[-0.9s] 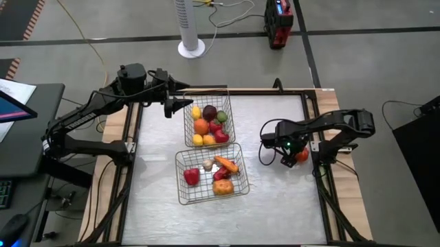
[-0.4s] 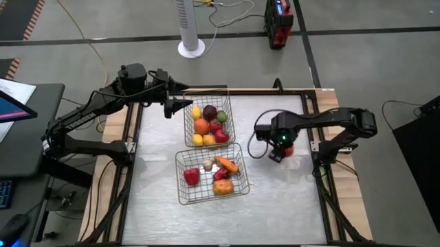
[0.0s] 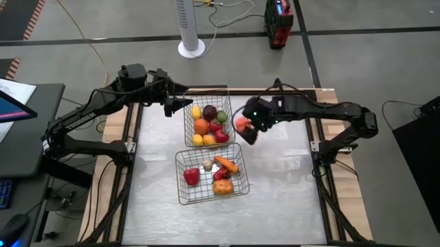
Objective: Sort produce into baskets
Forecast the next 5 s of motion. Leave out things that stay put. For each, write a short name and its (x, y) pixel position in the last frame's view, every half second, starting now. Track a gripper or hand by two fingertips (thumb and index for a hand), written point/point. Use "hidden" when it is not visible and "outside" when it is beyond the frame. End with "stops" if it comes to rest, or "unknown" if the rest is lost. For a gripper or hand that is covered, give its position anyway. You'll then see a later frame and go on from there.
orange-red ribbed tomato: (243, 124) (224, 128) (221, 148) (216, 164) stops
robot's left gripper: (189, 89)/(193, 101) (183, 92)/(188, 103) (188, 96)/(190, 110) (178, 107)/(179, 118) (162, 109)/(164, 117) (156, 111)/(157, 116) (159, 119)/(160, 120) (155, 119)/(155, 119) (156, 118)/(156, 118) (163, 119)/(163, 119) (164, 118)/(164, 118)
robot's right gripper: (243, 135)/(251, 125) (227, 136)/(230, 125) (231, 156)/(231, 141) (229, 135)/(234, 121) (245, 107)/(251, 99) (257, 109)/(261, 105) (267, 125)/(268, 121) (278, 127)/(278, 125) (282, 127)/(282, 127) stops

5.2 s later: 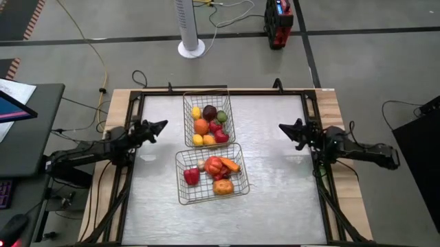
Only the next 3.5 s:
human hand: outside outside outside outside (1, 229)/(16, 206) (1, 229)/(15, 208) (1, 230)/(14, 213) (1, 230)/(13, 217)

